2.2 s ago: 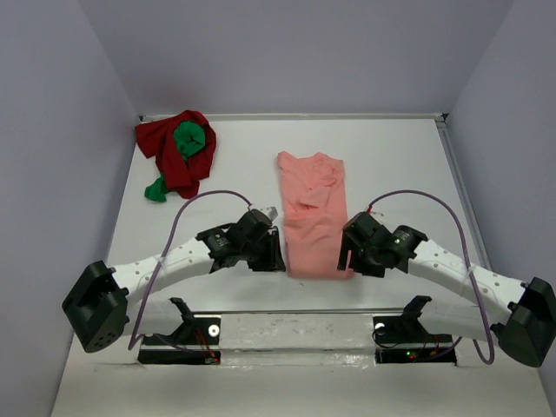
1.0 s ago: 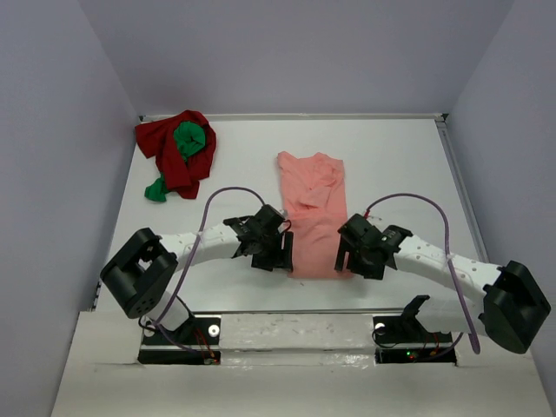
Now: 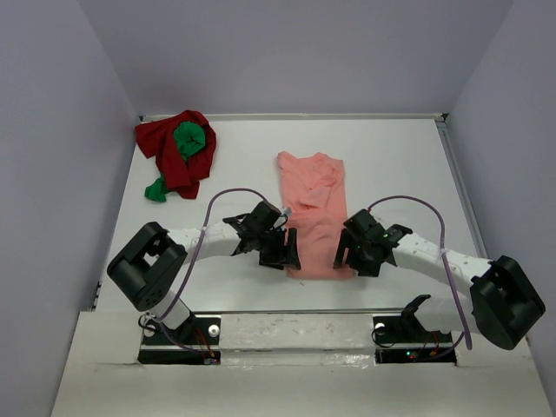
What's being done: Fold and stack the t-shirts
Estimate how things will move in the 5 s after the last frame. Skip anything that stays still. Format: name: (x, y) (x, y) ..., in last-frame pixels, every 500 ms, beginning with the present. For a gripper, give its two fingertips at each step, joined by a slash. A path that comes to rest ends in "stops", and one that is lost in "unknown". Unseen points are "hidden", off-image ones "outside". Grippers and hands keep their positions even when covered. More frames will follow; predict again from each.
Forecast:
pink t-shirt: (314, 215) (314, 215) (314, 215) (314, 215) (314, 215) (314, 215) (312, 204) (310, 192) (311, 166) (310, 157) (309, 155)
robot's left gripper: (283, 267)/(300, 267) (285, 269)/(299, 269) (286, 272)/(296, 271) (290, 271)/(299, 270) (296, 270)/(297, 270) (294, 267)/(294, 267) (292, 255)/(292, 255) (294, 213)/(294, 213) (290, 168)/(290, 168) (289, 163)/(289, 163) (291, 158)/(291, 158)
robot's right gripper: (336, 266)/(357, 273) (337, 267)/(356, 274) (336, 266)/(355, 273) (336, 266)/(355, 273) (342, 268)/(348, 271) (346, 269)/(346, 269) (346, 250)/(346, 250) (338, 216)/(338, 216) (337, 158)/(337, 158) (331, 163)/(331, 163) (335, 160)/(335, 160)

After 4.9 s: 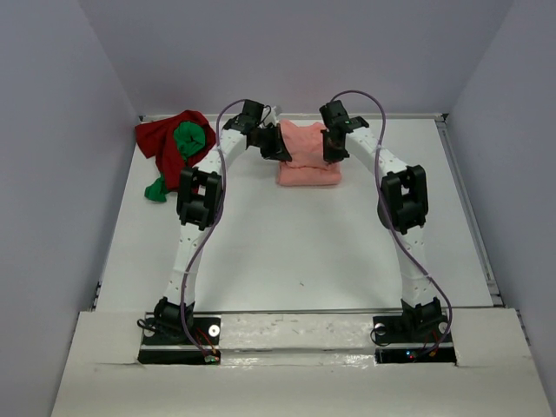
pink t-shirt: (308, 155) (309, 156) (315, 184) (315, 216) (314, 232) (312, 219) (310, 210) (310, 206) stops
robot's left gripper: (290, 159)/(290, 159) (295, 171)/(295, 171) (298, 202)/(298, 202) (297, 245)/(297, 245) (302, 240)/(302, 240) (293, 205)/(293, 205) (292, 198)/(295, 197) (277, 182)/(295, 181) (293, 190)/(298, 190) (303, 206)/(303, 206) (305, 206)/(305, 206)
robot's right gripper: (333, 161)/(333, 161) (333, 172)/(333, 172) (337, 199)/(337, 199) (338, 241)/(338, 241) (342, 250)/(342, 250) (335, 210)/(335, 210) (331, 199)/(340, 199) (331, 193)/(347, 190) (348, 180)/(348, 180) (339, 200)/(339, 200) (328, 198)/(328, 198)

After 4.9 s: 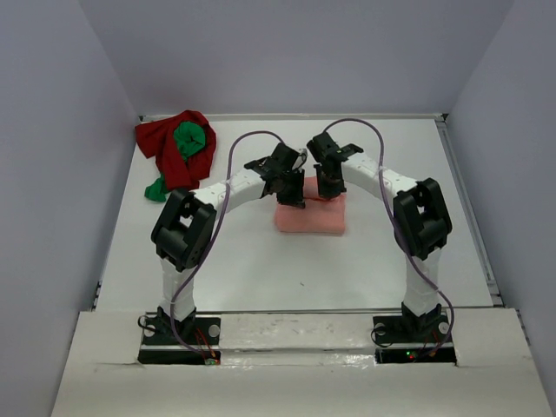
robot's left gripper: (305, 206)/(305, 206) (306, 207)/(306, 207) (306, 209)/(306, 209) (303, 217)/(303, 217) (310, 219)/(310, 219) (318, 228)/(318, 228) (309, 220)/(309, 220) (311, 185)/(311, 185) (308, 198)/(308, 198) (290, 189)/(290, 189) (294, 191)/(294, 191)
robot's right gripper: (328, 198)/(328, 198) (324, 200)/(324, 200) (319, 202)/(319, 202) (317, 193)/(317, 193) (324, 177)/(324, 177) (326, 156)/(326, 156) (343, 146)/(343, 146) (349, 201)/(349, 201) (348, 201)/(348, 201) (348, 201)/(348, 201) (344, 190)/(344, 190)

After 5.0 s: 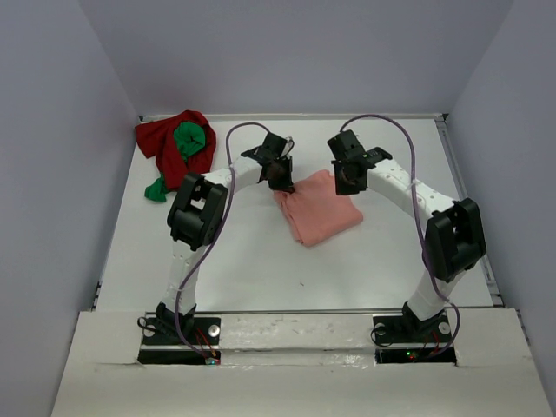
robot's left gripper: (294, 191)/(294, 191) (289, 185)/(289, 185) (290, 185)/(290, 185) (296, 192)/(296, 192) (279, 198)/(279, 198) (275, 199)/(275, 199) (283, 191)/(283, 191) (291, 188)/(294, 188) (300, 187)/(300, 187) (308, 188)/(308, 188) (307, 191)/(307, 191)
robot's right gripper: (345, 192)/(345, 192) (322, 169)/(322, 169) (319, 174)/(319, 174) (320, 184)/(320, 184) (325, 184)/(325, 184) (339, 180)/(339, 180) (345, 164)/(345, 164) (339, 191)/(359, 190) (355, 213)/(355, 213) (358, 217)/(358, 217) (360, 232)/(360, 232)

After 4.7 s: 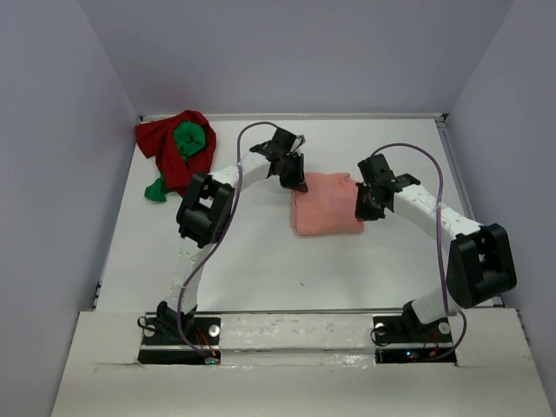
robot's right gripper: (359, 219)/(359, 219) (359, 236)/(359, 236) (333, 219)/(333, 219) (340, 222)/(340, 222) (353, 218)/(353, 218) (355, 236)/(355, 236) (353, 217)/(353, 217) (335, 215)/(335, 215) (331, 219)/(331, 219) (333, 195)/(353, 195) (361, 191)/(377, 199)

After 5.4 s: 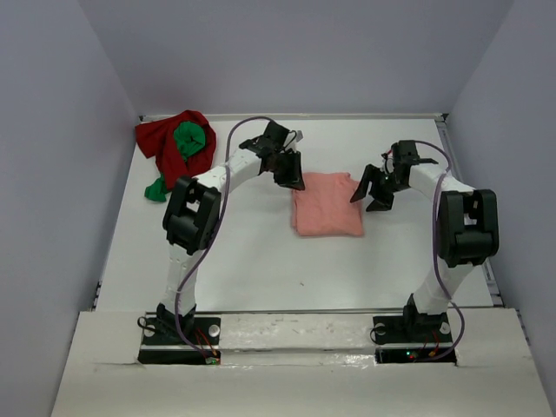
pink t-shirt: (327, 204) (327, 204) (327, 204) (327, 203) (332, 198) (343, 182) (356, 165) (370, 152) (394, 148) (408, 145) (418, 144)
robot's left gripper: (302, 189)/(305, 189) (302, 176)/(305, 176) (302, 176)/(305, 176) (302, 171)/(305, 170) (296, 173)/(299, 173) (294, 178)/(297, 178) (291, 186)/(294, 186) (295, 191)/(298, 191) (294, 197)/(297, 197) (295, 201)/(298, 201) (292, 206)/(295, 206)
robot's right gripper: (351, 201)/(364, 209) (351, 204)/(363, 213) (346, 201)/(356, 209) (351, 206)/(353, 207) (359, 199)/(359, 199) (369, 181)/(369, 181) (380, 160)/(380, 160) (396, 151)/(396, 151) (421, 149)/(421, 149) (435, 142)/(435, 142) (445, 144)/(445, 144)

